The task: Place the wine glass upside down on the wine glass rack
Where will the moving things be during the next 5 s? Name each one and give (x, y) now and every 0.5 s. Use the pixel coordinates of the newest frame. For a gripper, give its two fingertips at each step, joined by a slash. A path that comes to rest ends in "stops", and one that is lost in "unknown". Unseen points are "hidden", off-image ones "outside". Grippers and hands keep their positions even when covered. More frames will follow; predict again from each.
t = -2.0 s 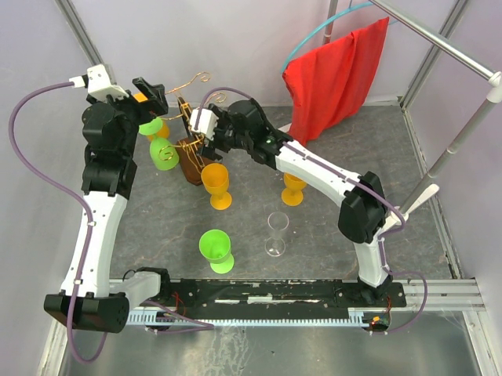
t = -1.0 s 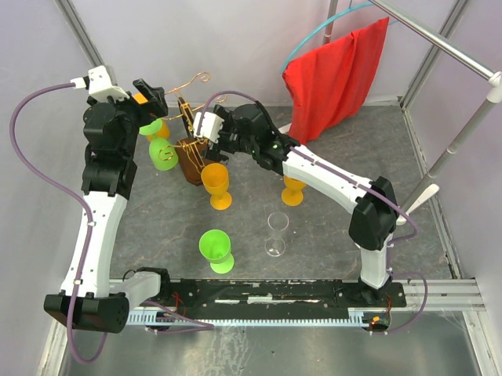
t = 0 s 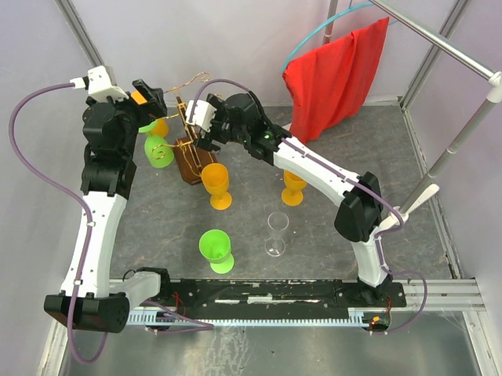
orange plastic wine glass: (217, 184) (217, 184) (217, 184) (217, 184) (217, 184) (217, 184) (217, 184) (217, 184) (217, 185) (228, 180) (247, 152)
robot's left gripper: (130, 99)/(159, 89) (129, 97)/(158, 88) (137, 93)/(166, 87) (171, 123)/(197, 130) (211, 154)/(232, 170) (214, 165)/(237, 179) (214, 170)/(236, 182) (220, 178)/(234, 186) (226, 182)/(230, 185) (234, 180)/(234, 180) (247, 153)/(247, 153)
robot's right gripper: (199, 140)/(207, 113) (188, 149)/(196, 121) (205, 152)/(217, 123) (250, 132)/(273, 108) (271, 130)/(297, 116) (278, 133)/(304, 121) (281, 135)/(308, 123) (281, 135)/(308, 123) (281, 135)/(307, 123) (288, 136)/(314, 127) (293, 136)/(319, 131)

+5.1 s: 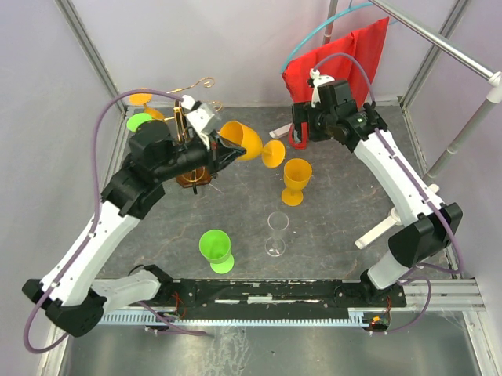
orange plastic wine glass: (249, 144) (216, 90) (222, 71) (226, 69) (229, 69) (229, 66) (229, 67) (227, 76) (229, 82) (240, 88) (247, 97)
robot's left gripper: (246, 150)/(246, 150) (217, 107)/(217, 107) (222, 90)/(222, 90) (225, 90)/(225, 90) (228, 90)/(228, 90) (229, 89)/(229, 89) (240, 93)/(241, 94) (236, 101)/(238, 102) (234, 107)/(245, 115) (217, 110)/(235, 121) (192, 96)/(213, 104)
robot's right gripper: (294, 135)/(320, 131) (292, 127)/(318, 128) (268, 75)/(276, 82) (256, 61)/(255, 73) (243, 55)/(241, 63) (237, 55)/(236, 59) (236, 49)/(235, 52) (233, 55)/(233, 56) (236, 61)/(236, 62) (250, 69)/(251, 69) (251, 76)/(251, 76)

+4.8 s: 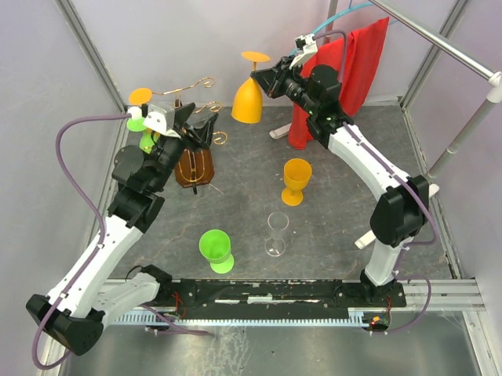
orange plastic wine glass: (249, 92) (242, 106) (231, 104) (221, 104) (216, 106) (214, 106) (210, 106) (208, 104) (207, 106) (207, 109) (207, 110)
robot's left gripper: (195, 103)/(217, 112) (184, 84)/(207, 91) (172, 82)/(196, 88) (166, 80)/(189, 85) (165, 80)/(189, 84) (162, 77)/(186, 82) (163, 78)/(186, 82) (166, 82)/(189, 85) (168, 85)/(190, 89) stops
robot's right gripper: (253, 73)/(254, 73) (242, 92)/(242, 92) (227, 91)/(227, 91) (219, 95)/(219, 95) (212, 97)/(212, 97) (211, 96)/(211, 96) (207, 98)/(207, 98) (204, 97)/(204, 96) (204, 96)/(204, 96) (203, 103)/(203, 103) (202, 104)/(202, 104)

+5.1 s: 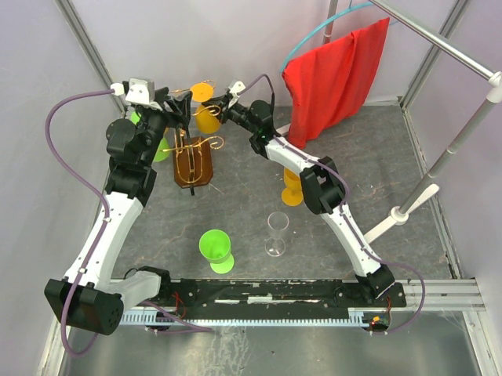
robot's left gripper: (168, 87)/(190, 91) (168, 88)/(190, 92) (169, 88)/(191, 91) (171, 88)/(192, 91) (172, 89)/(193, 91) (173, 89)/(194, 91) (174, 89)/(194, 91) (174, 88)/(194, 90) (172, 91)/(193, 93) (169, 74)/(197, 71) (173, 91)/(199, 87)
robot's right gripper: (202, 103)/(202, 103) (200, 111)/(200, 111) (200, 96)/(200, 96) (203, 101)/(203, 101) (205, 100)/(205, 100) (209, 96)/(209, 96) (219, 100)/(219, 100) (221, 108)/(221, 108) (225, 109)/(230, 105) (236, 99)/(259, 85) (261, 106)/(287, 93)

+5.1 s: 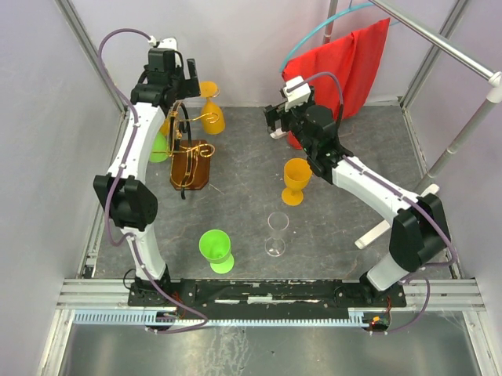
orange plastic wine glass: (211, 110) (211, 110) (211, 110) (216, 109) (223, 112) (225, 121) (223, 118) (220, 115) (217, 112) stops
robot's left gripper: (167, 91)/(194, 88) (160, 91)/(186, 88) (163, 91)/(190, 90) (173, 87)/(198, 87) (183, 86)/(207, 87) (187, 89)/(211, 91) (180, 88)/(205, 91) (174, 73)/(201, 76) (248, 99)/(272, 114) (275, 139)/(296, 157) (277, 156)/(296, 174)
robot's right gripper: (266, 109)/(291, 96) (273, 112)/(299, 99) (276, 111)/(302, 99) (276, 111)/(303, 100) (276, 112)/(303, 101) (276, 112)/(303, 102) (278, 117)/(304, 108) (289, 120)/(317, 116) (327, 130)/(355, 134) (347, 154)/(375, 162) (348, 159)/(376, 167)

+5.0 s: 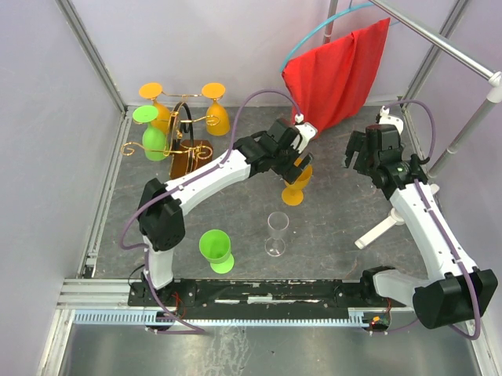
orange plastic wine glass: (296, 180) (295, 184) (294, 180) (291, 169) (274, 126) (272, 118) (272, 112) (278, 113) (277, 112) (275, 109) (275, 109)
robot's left gripper: (277, 157)/(296, 174) (283, 164)/(288, 169) (288, 163)/(288, 163) (284, 150)/(284, 150) (260, 115)/(260, 115) (256, 116)/(256, 116) (254, 108)/(254, 108) (261, 109)/(261, 109) stops
robot's right gripper: (348, 159)/(376, 167) (348, 158)/(376, 166) (348, 157)/(376, 164) (339, 155)/(366, 162) (315, 112)/(324, 131) (308, 99)/(305, 122) (303, 102)/(300, 125) (285, 96)/(283, 118) (282, 100)/(281, 105) (282, 99)/(282, 99) (280, 98)/(280, 99)

